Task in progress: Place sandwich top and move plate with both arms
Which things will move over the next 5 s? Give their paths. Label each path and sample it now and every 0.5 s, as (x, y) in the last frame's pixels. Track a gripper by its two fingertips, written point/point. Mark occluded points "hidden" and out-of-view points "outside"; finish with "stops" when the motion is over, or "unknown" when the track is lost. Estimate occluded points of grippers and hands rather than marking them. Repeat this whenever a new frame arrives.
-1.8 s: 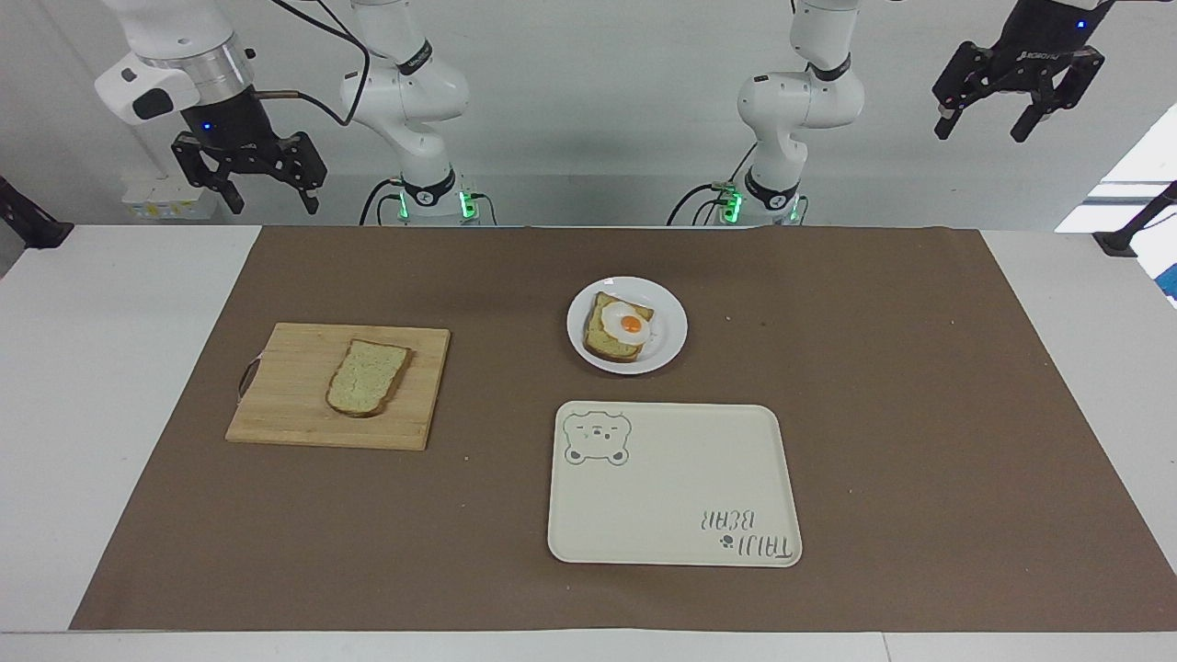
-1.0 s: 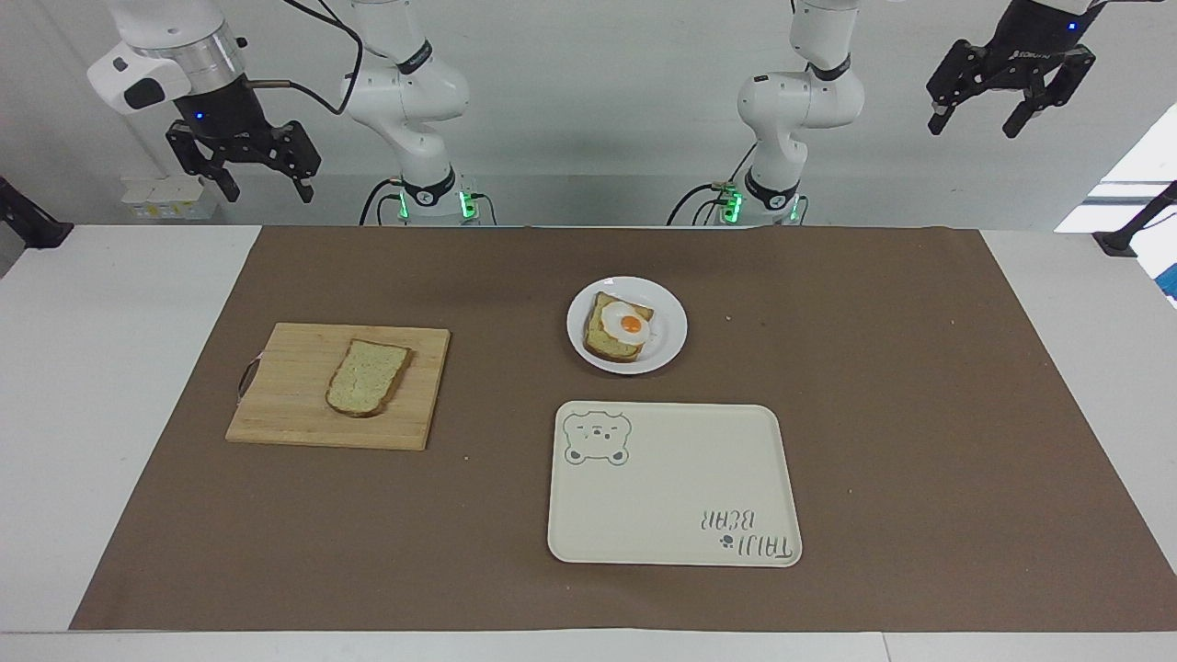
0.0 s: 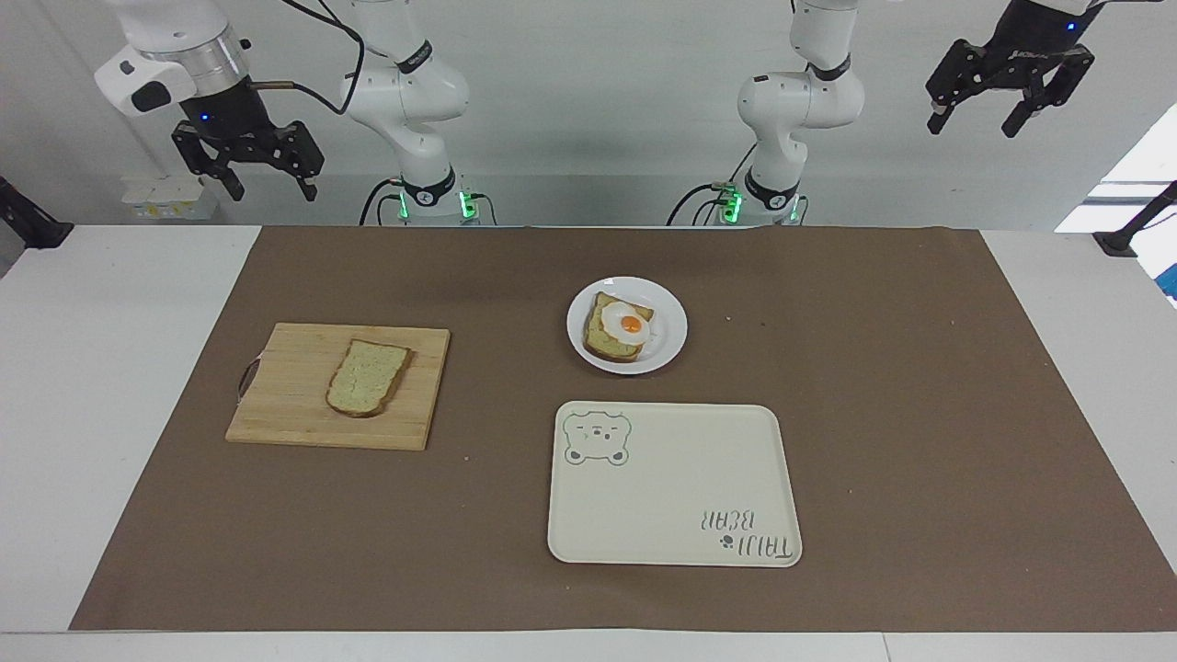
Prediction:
robot's right gripper: (241, 195)/(309, 196) (241, 194)/(309, 195) (242, 194)/(310, 195) (243, 195)/(311, 196) (243, 195)/(311, 196) (244, 196)/(311, 197) (250, 197)/(317, 197) (253, 202)/(321, 202) (256, 208)/(323, 208) (269, 235)/(334, 234) (290, 275)/(351, 273)

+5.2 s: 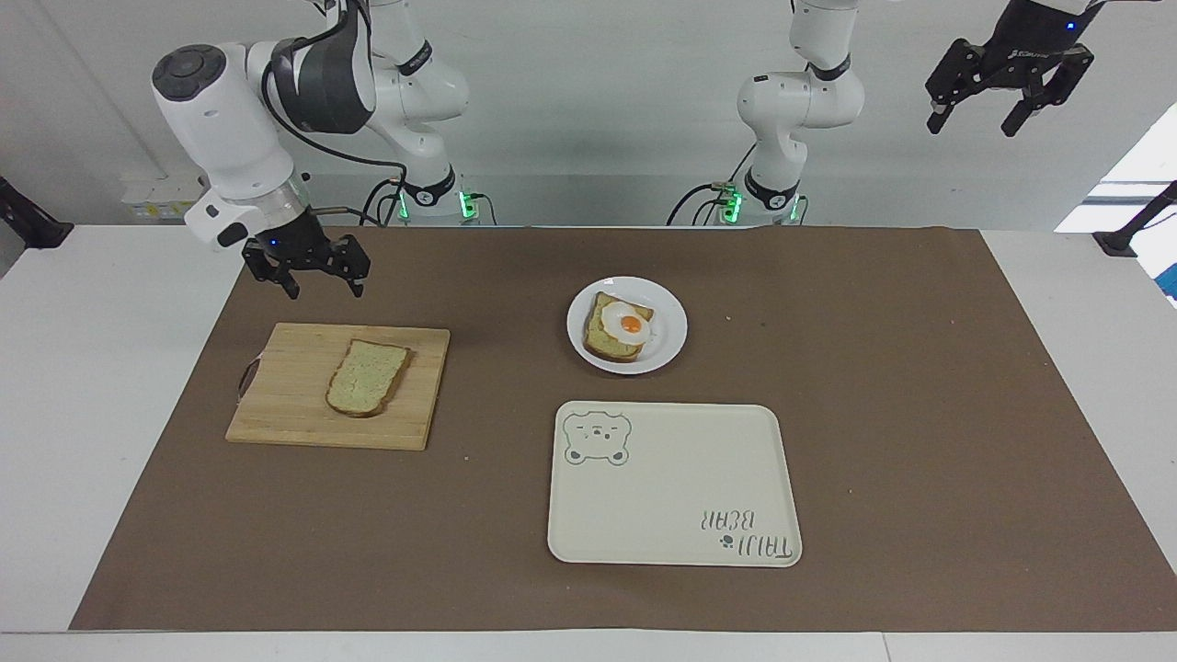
plain bread slice: (370, 377) (370, 377) (370, 377) (370, 377) (370, 377) (371, 377) (373, 379) (375, 377) (379, 374) (381, 363) (390, 347)
robot's right gripper: (297, 294)/(357, 292) (312, 343)/(367, 343) (314, 363)/(363, 367) (322, 366)/(367, 372) (323, 366)/(366, 373) (332, 370)/(362, 375) (346, 374)/(349, 374) (347, 374)/(349, 374) (350, 368)/(352, 368) (352, 357)/(354, 357) (357, 338)/(359, 338)

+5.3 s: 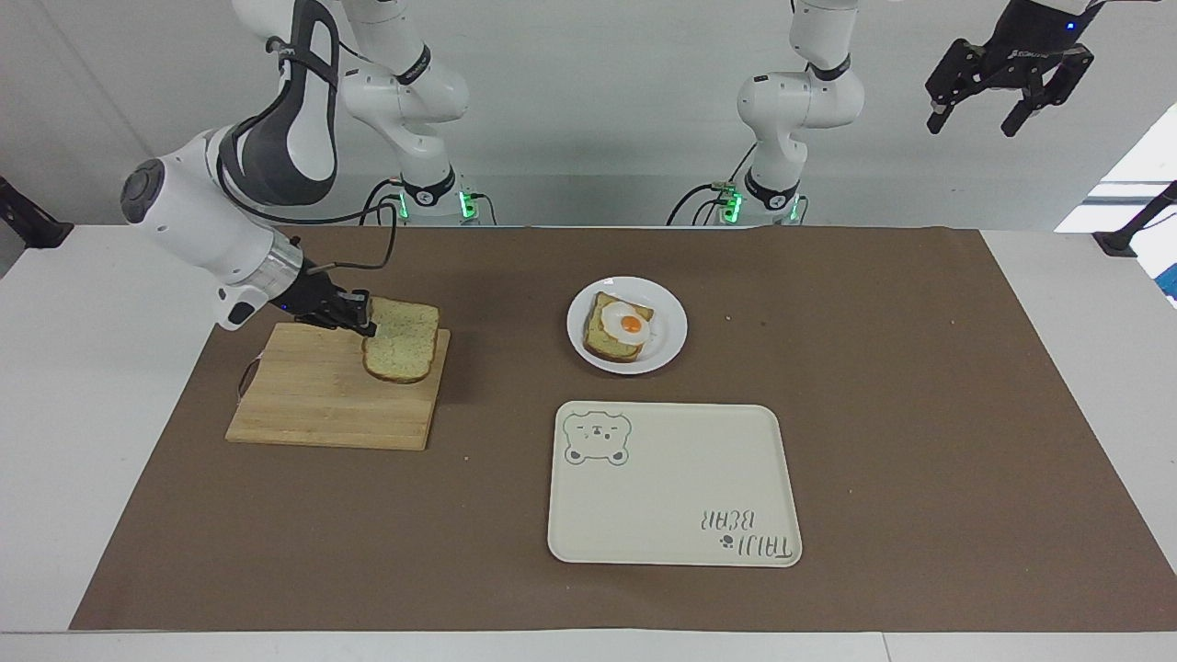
plain bread slice: (401, 340) (454, 327) (538, 313) (591, 303) (630, 297) (638, 313) stops
robot's right gripper: (369, 333)/(371, 333) (422, 322)/(424, 322) (509, 306)/(512, 306) (574, 291)/(576, 291) (603, 290)/(605, 290) (612, 306)/(614, 305) (612, 316)/(614, 315) (586, 324)/(618, 318) (544, 333)/(594, 323) (493, 329)/(547, 322) (439, 310)/(497, 308)

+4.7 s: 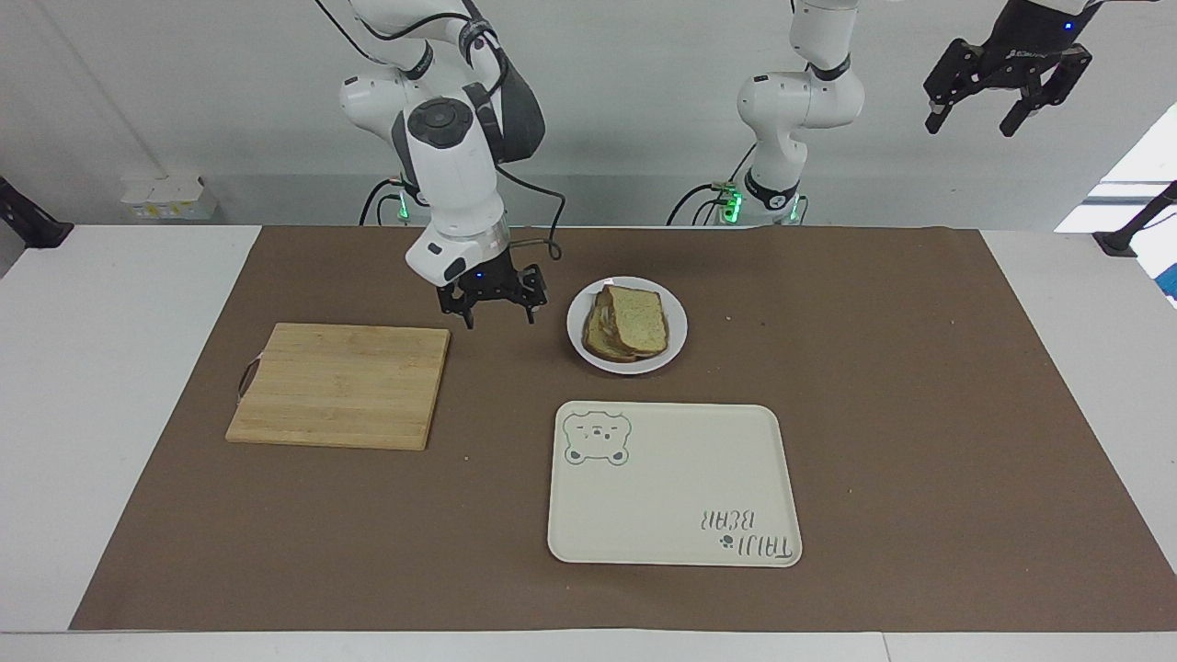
robot's left gripper: (935, 128)/(1004, 130) (895, 125)/(964, 133) (851, 122)/(917, 136) (795, 192)/(851, 209) (734, 254)/(778, 272) (708, 272)/(742, 294) (692, 285)/(717, 309) (682, 299)/(704, 324) (675, 307)/(696, 333) (672, 313)/(686, 330) (670, 314)/(683, 329)
robot's right gripper: (473, 325)/(529, 321) (415, 295)/(475, 295) (365, 270)/(428, 269) (329, 249)/(393, 251) (277, 227)/(339, 234) (245, 219)/(307, 225) (249, 221)/(311, 227) (249, 222)/(312, 227) (241, 220)/(304, 226) stops

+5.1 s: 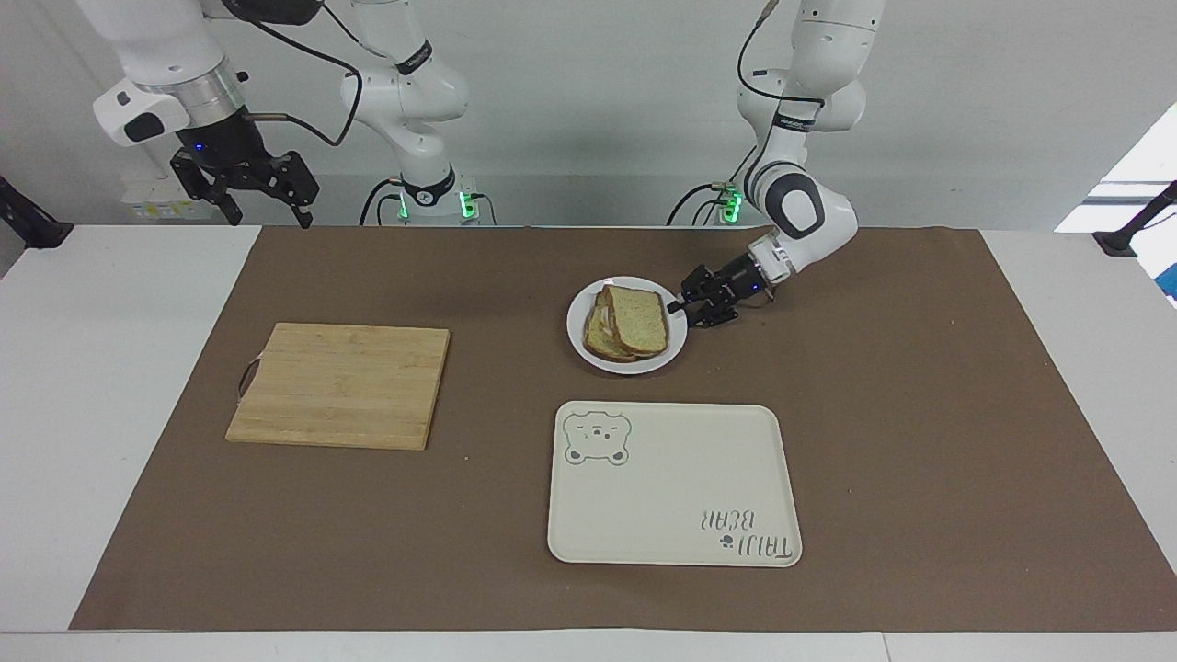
plain bread slice: (636, 320) (636, 320) (634, 317) (628, 311) (615, 304) (616, 305) (646, 339) (703, 402) (693, 450) (684, 469) (684, 473)
white round plate: (627, 326) (627, 326) (626, 324) (621, 320) (608, 313) (608, 314) (636, 346) (693, 408) (684, 456) (674, 475) (673, 479)
bread slice with fried egg: (620, 327) (620, 327) (617, 326) (611, 323) (599, 317) (598, 315) (623, 346) (679, 410) (671, 459) (664, 479) (664, 483)
robot's left gripper: (669, 313)/(681, 328) (667, 315)/(674, 324) (670, 319)/(671, 321) (666, 317)/(667, 319) (653, 311)/(654, 312) (655, 310)/(656, 311) (686, 343)/(687, 344) (752, 403)/(752, 404) (745, 453)/(745, 454) (726, 468)/(727, 468) (729, 468)/(735, 471)

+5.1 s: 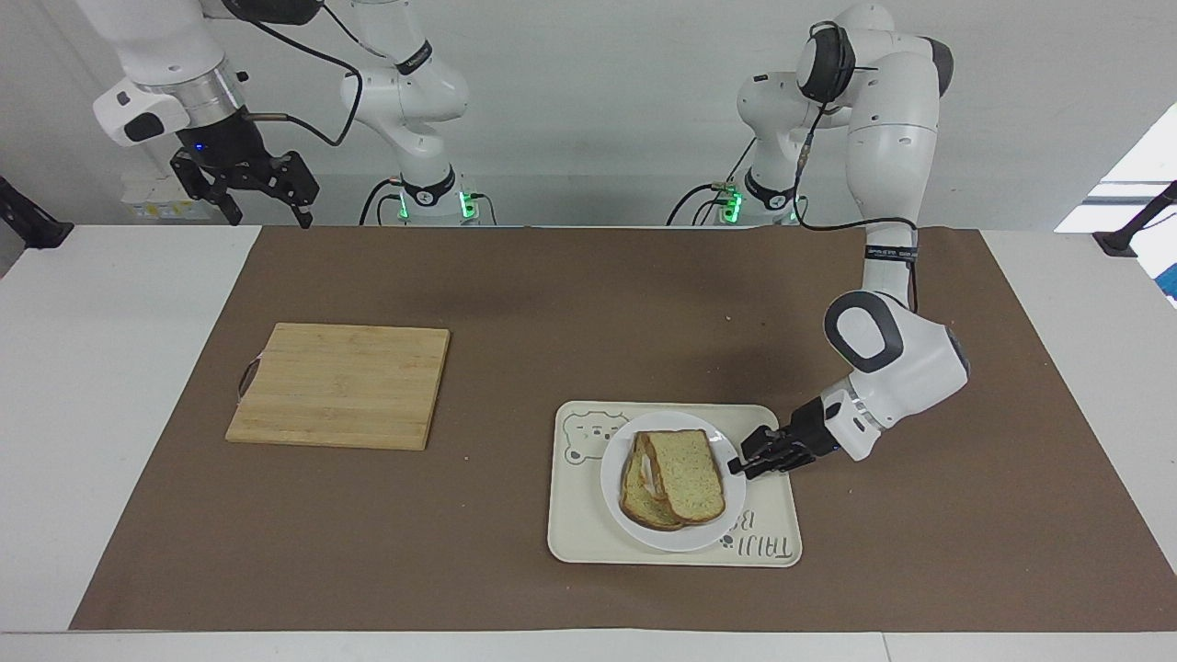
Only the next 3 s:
robot's left gripper: (733, 470)/(747, 474) (784, 442)/(838, 454) (903, 344)/(976, 351) (935, 218)/(1011, 226) (915, 169)/(989, 178) (919, 170)/(992, 179) (926, 164)/(997, 174)

